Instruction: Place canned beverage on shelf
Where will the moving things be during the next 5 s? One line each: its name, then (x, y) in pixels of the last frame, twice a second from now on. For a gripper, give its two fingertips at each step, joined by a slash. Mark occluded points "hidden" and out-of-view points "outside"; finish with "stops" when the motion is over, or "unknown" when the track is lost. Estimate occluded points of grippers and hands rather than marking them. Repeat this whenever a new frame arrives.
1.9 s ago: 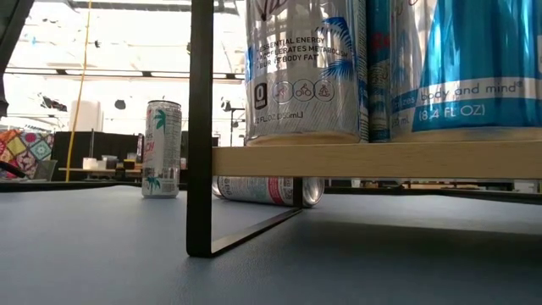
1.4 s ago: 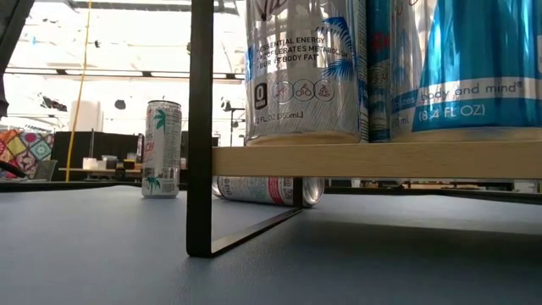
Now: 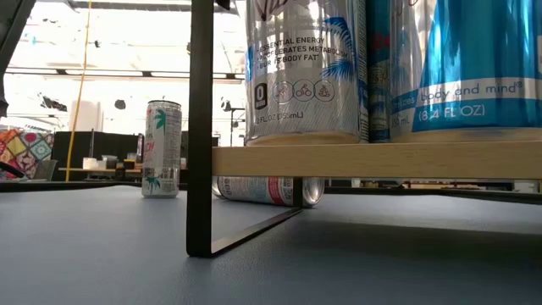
robot's left gripper: outside outside (301, 4)/outside (300, 12)/outside (300, 16)/outside (296, 19)/outside (297, 20)/outside (299, 19)/outside stops
robot's right gripper: outside outside outside outside outside outside outside outside outside outside/(290, 4) outside

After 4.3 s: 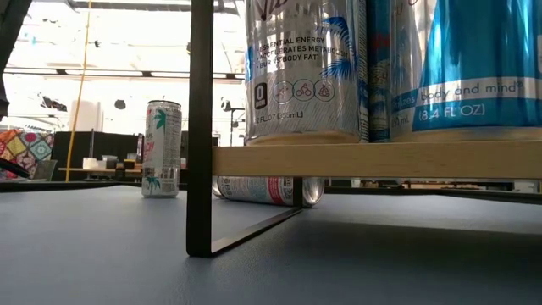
robot's left gripper: (300, 18)/outside (300, 17)/outside (291, 28)/outside (275, 0)/outside stops
robot's right gripper: outside/(292, 7) outside outside/(299, 1) outside outside outside outside outside outside outside outside

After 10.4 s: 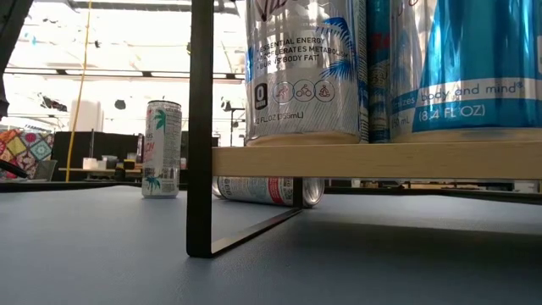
robot's left gripper: (271, 0)/outside (235, 45)/(244, 25) (215, 60)/(219, 41) (214, 54)/(219, 32) (215, 52)/(221, 28) (218, 48)/(222, 23) (222, 44)/(226, 19) (222, 44)/(226, 19) (225, 43)/(229, 18) (227, 43)/(231, 18) (233, 31)/(237, 4)
robot's right gripper: (498, 1)/(498, 1) (391, 20)/(393, 28) (383, 47)/(388, 53) (416, 60)/(411, 69) (450, 66)/(449, 67) (447, 64)/(447, 64) (453, 61)/(453, 61) (440, 61)/(440, 61) (427, 59)/(427, 59) (426, 58)/(426, 58) (430, 33)/(430, 33)

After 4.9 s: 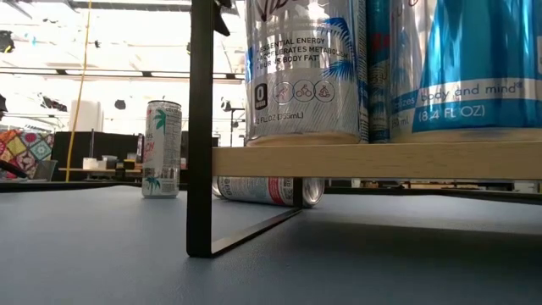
robot's left gripper: (231, 34)/(234, 7) (234, 64)/(244, 43) (241, 136)/(260, 129) (254, 151)/(275, 147) (243, 177)/(266, 175) (232, 196)/(249, 195) (269, 148)/(285, 140) (293, 55)/(303, 42) (303, 40)/(310, 30) (306, 34)/(313, 24) (309, 31)/(316, 20)
robot's right gripper: (438, 34)/(438, 34) (384, 54)/(384, 54) (385, 57)/(388, 62) (398, 63)/(402, 69) (402, 63)/(407, 69) (401, 62)/(406, 69) (381, 17)/(383, 26) outside outside/(336, 1) outside/(323, 9) outside/(316, 15)

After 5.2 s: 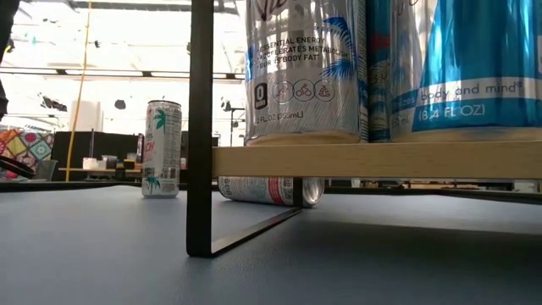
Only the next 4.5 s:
robot's left gripper: (309, 30)/(316, 19) (310, 26)/(318, 13) (286, 21)/(296, 7) (280, 9)/outside outside outside outside stops
robot's right gripper: outside/(316, 14) outside/(328, 8) outside/(398, 3) outside outside outside outside outside outside outside

